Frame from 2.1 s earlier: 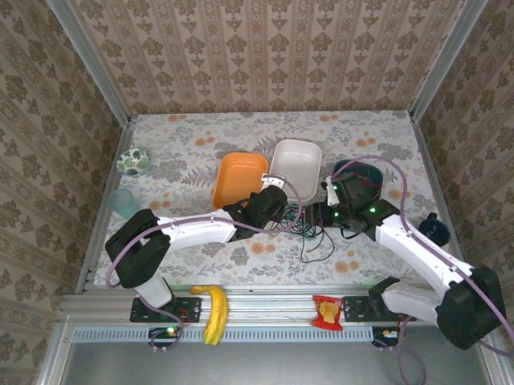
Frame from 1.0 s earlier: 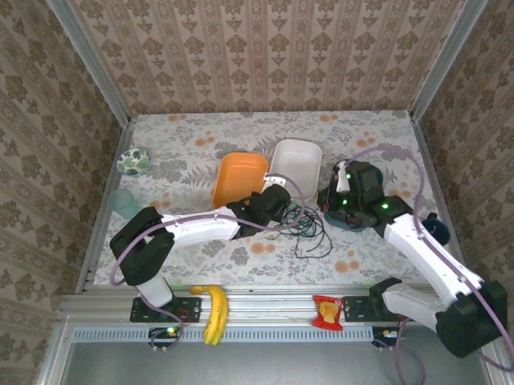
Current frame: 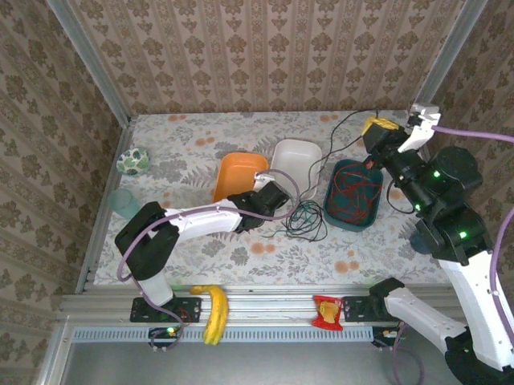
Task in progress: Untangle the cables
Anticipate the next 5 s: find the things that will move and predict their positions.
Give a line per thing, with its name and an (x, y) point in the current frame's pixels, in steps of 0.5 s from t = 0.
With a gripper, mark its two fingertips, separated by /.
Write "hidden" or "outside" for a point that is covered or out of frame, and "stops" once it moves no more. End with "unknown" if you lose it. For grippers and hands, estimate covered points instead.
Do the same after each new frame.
long black cable: (334, 151) (386, 117) (316, 150) (297, 160) (293, 173) stops
green cable: (308, 219) (316, 230) stops
robot's right gripper: (370, 118)/(370, 118) (415, 101)/(415, 101) (341, 112)/(341, 112) (314, 125)/(314, 125) (309, 166)/(309, 166) (304, 161)/(321, 165) (310, 214)/(324, 215) (307, 227)/(318, 227) (303, 223)/(313, 223) (308, 222)/(311, 223) (304, 202)/(304, 202)

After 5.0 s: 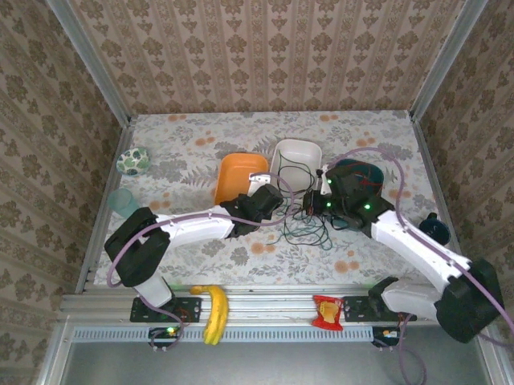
short black cable: (303, 212) (317, 159) (315, 131) (298, 146) (301, 174) stops
long black cable: (304, 225) (304, 225) (304, 225) (304, 225) (304, 225) (304, 225) (304, 225) (304, 226) (305, 223) (313, 201) (321, 180)
green cable: (295, 229) (294, 230) (294, 230) (294, 230) (294, 230) (294, 230) (294, 230) (294, 230) (294, 229) (292, 223) (290, 218)
green cable: (317, 233) (316, 236) (316, 237) (316, 237) (316, 237) (316, 237) (316, 237) (316, 237) (315, 236) (309, 228) (303, 220)
robot's right gripper: (304, 201)/(304, 201) (322, 155)/(322, 155) (327, 121)/(327, 121) (296, 140)/(296, 140) (300, 174)/(300, 174) (297, 168)/(312, 170) (307, 202)/(321, 203) (285, 232)/(294, 230) (280, 227)/(280, 227) (288, 170)/(288, 170) (311, 123)/(311, 123)

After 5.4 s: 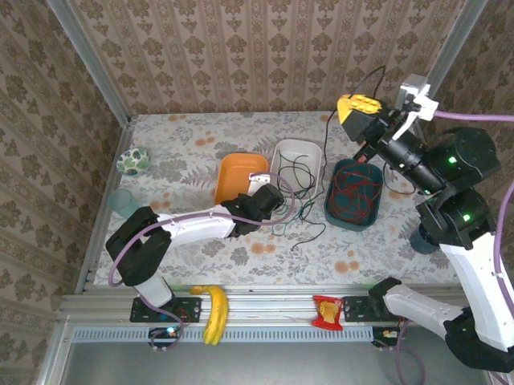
long black cable: (327, 163) (335, 176) (337, 172) (340, 168) (342, 150) (316, 157) (311, 182) (316, 204) (316, 202) (316, 202) (312, 187)
green cable: (289, 213) (304, 226) (305, 225) (307, 225) (306, 223) (304, 223) (304, 223) (304, 223) (304, 223) (305, 223) (309, 211)
green cable: (299, 213) (314, 223) (316, 222) (318, 221) (317, 220) (315, 220) (315, 220) (315, 220) (315, 220) (315, 220) (316, 214)
robot's left gripper: (257, 196)/(257, 196) (280, 196)/(293, 204) (310, 210)/(324, 233) (310, 219)/(313, 223) (292, 201)/(293, 201) (260, 181)/(270, 183) (259, 186)/(269, 187) (258, 186)/(268, 187) (260, 189)/(272, 191) (278, 191)/(290, 196) (277, 191)/(290, 196)
robot's right gripper: (342, 99)/(342, 99) (341, 103)/(341, 103) (329, 102)/(329, 102) (351, 86)/(351, 86) (357, 54)/(357, 54) (307, 51)/(307, 51) (285, 83)/(285, 83) (286, 148)/(286, 148) (291, 161)/(306, 165) (331, 204)/(347, 209) (338, 220)/(338, 220)

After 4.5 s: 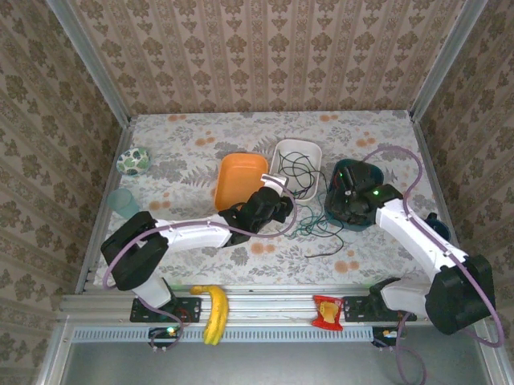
long black cable: (316, 202) (312, 187) (307, 174) (307, 172) (309, 171) (312, 166) (314, 163) (319, 158) (322, 157) stops
green cable: (305, 223) (309, 211) (310, 205) (309, 207) (309, 207) (312, 209) (310, 209) (311, 210) (313, 215) (307, 211) (292, 195)
green cable: (315, 220) (316, 214) (316, 215) (316, 220) (316, 221) (317, 221) (317, 219) (316, 219) (316, 222) (310, 217) (298, 199)
robot's left gripper: (278, 191)/(290, 196) (277, 191)/(290, 196) (279, 192)/(292, 197) (282, 184)/(296, 193) (275, 187)/(290, 194) (302, 204)/(317, 220) (283, 197)/(300, 209) (284, 189)/(299, 197) (315, 213)/(325, 225) (314, 221)/(314, 221) (293, 205)/(293, 205)
robot's right gripper: (331, 204)/(347, 210) (338, 220)/(338, 220) (328, 164)/(328, 164) (329, 172)/(329, 172) (340, 161)/(340, 161) (346, 143)/(346, 143) (346, 137)/(346, 137) (362, 121)/(362, 121) (366, 120)/(366, 121) (370, 119)/(370, 119) (372, 121)/(372, 121)

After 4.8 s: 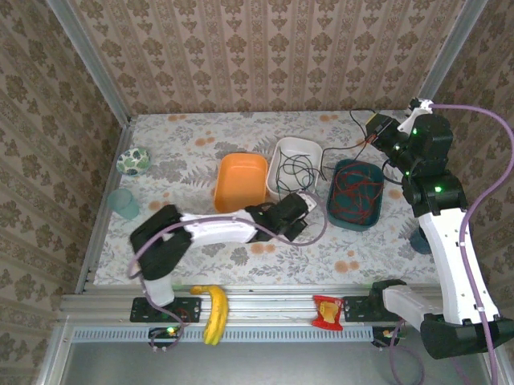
long black cable: (324, 156) (324, 158) (300, 154) (298, 162) (297, 169) stops
green cable: (303, 207) (275, 177) (234, 166) (234, 167) (235, 167) (252, 174) (272, 183) (293, 215) (296, 219) (296, 220) (280, 208)
green cable: (306, 213) (287, 176) (244, 164) (245, 165) (245, 166) (262, 172) (284, 180) (293, 230) stops
robot's left gripper: (297, 218)/(298, 218) (277, 206)/(278, 207) (251, 190)/(251, 190) (247, 190)/(248, 190) (250, 192)/(251, 192) (266, 198)/(267, 199) (281, 206)/(281, 207) (279, 218)/(294, 233) (272, 209)/(289, 223) (277, 219)/(287, 229) (283, 221)/(283, 221)
robot's right gripper: (373, 118)/(373, 118) (365, 124)/(365, 125) (316, 114)/(316, 115) (308, 128)/(308, 128) (310, 158)/(310, 158) (303, 164)/(308, 166) (317, 151)/(336, 156) (320, 193)/(338, 197) (311, 213)/(326, 215) (316, 211)/(330, 213) (318, 207)/(332, 210)

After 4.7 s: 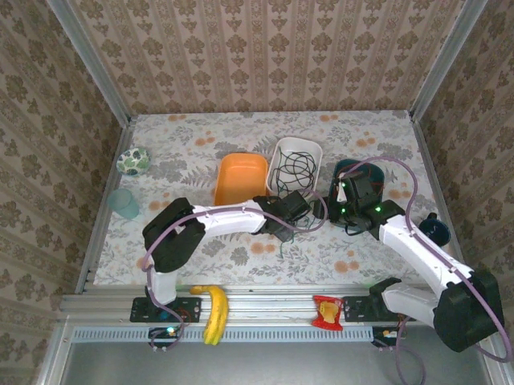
green cable: (296, 220) (270, 200) (245, 180) (238, 191) stops
green cable: (296, 233) (296, 233) (296, 233) (296, 233) (296, 233) (296, 233) (296, 233) (297, 232) (302, 227) (307, 221) (277, 196)
robot's left gripper: (279, 222)/(284, 227) (284, 208)/(284, 208) (244, 191)/(244, 191) (246, 192)/(266, 199) (297, 219)/(309, 234) (307, 220)/(315, 231) (294, 219)/(305, 233) (299, 215)/(309, 226) (302, 221)/(309, 229) (304, 222)/(304, 222) (273, 165)/(273, 165)
robot's right gripper: (317, 209)/(331, 212) (318, 207)/(332, 210) (316, 209)/(330, 212) (310, 215)/(324, 217) (322, 211)/(336, 216) (329, 212)/(343, 218) (341, 206)/(354, 215) (342, 201)/(356, 209) (342, 199)/(355, 207) (341, 199)/(355, 207) (305, 220)/(320, 221)

